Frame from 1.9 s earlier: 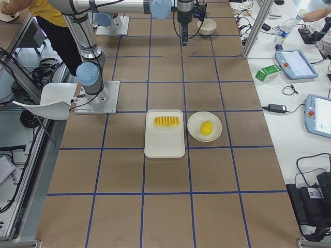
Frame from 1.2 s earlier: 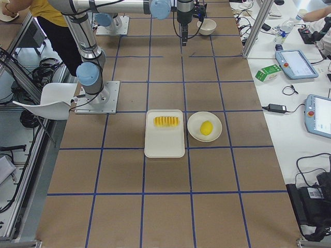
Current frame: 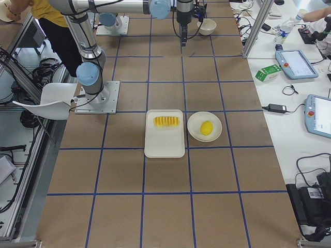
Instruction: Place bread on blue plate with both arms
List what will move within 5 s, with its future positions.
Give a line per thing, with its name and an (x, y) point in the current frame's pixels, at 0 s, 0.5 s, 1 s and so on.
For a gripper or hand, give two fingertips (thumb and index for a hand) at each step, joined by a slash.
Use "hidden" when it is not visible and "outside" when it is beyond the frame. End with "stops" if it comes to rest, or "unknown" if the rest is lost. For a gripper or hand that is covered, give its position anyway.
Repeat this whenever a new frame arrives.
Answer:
left gripper: (184, 47)/(184, 42) (184, 47)/(184, 42) (184, 47)/(184, 42) (184, 47)/(184, 43) (184, 47)/(184, 43) (184, 48)/(184, 44) (184, 49)/(184, 45) (184, 49)/(184, 45) (184, 49)/(184, 45) (184, 50)/(184, 45) (184, 54)/(184, 50)

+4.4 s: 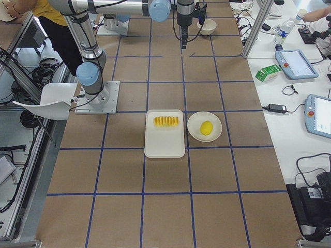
yellow ridged bread: (166, 121) (166, 121) (166, 121) (166, 121) (166, 121) (166, 121) (166, 121) (167, 119) (169, 116) (178, 93) (183, 69)
blue plate: hidden hidden hidden hidden (193, 19) (191, 30) (188, 50) stops
left gripper: (184, 49)/(184, 45) (184, 54)/(184, 49) (185, 58)/(185, 54) (183, 69)/(184, 64) (174, 100)/(175, 95) (170, 119)/(171, 113) (170, 127)/(171, 120) (172, 123)/(172, 117) (174, 119)/(174, 114) (181, 95)/(182, 91) (186, 71)/(187, 67)
right gripper: outside outside outside outside (185, 11)/(186, 12) (183, 22)/(185, 23) (180, 41)/(182, 42) (183, 34)/(187, 37) (187, 24)/(194, 29) (186, 7)/(193, 12) outside
hand on the left: (15, 13)/(19, 17) (15, 15)/(19, 19) (15, 16)/(20, 20) (14, 18)/(20, 22) outside outside (7, 7)/(3, 10) (8, 8)/(4, 11) (10, 9)/(4, 12) stops

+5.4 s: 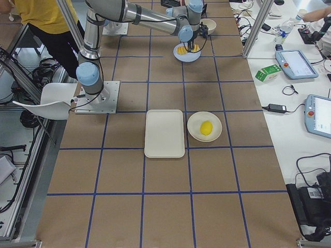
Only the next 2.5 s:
left gripper: (190, 51)/(191, 48) (191, 53)/(191, 49) (191, 54)/(191, 50) (189, 52)/(190, 49) (186, 48)/(186, 44) (183, 43)/(183, 39)

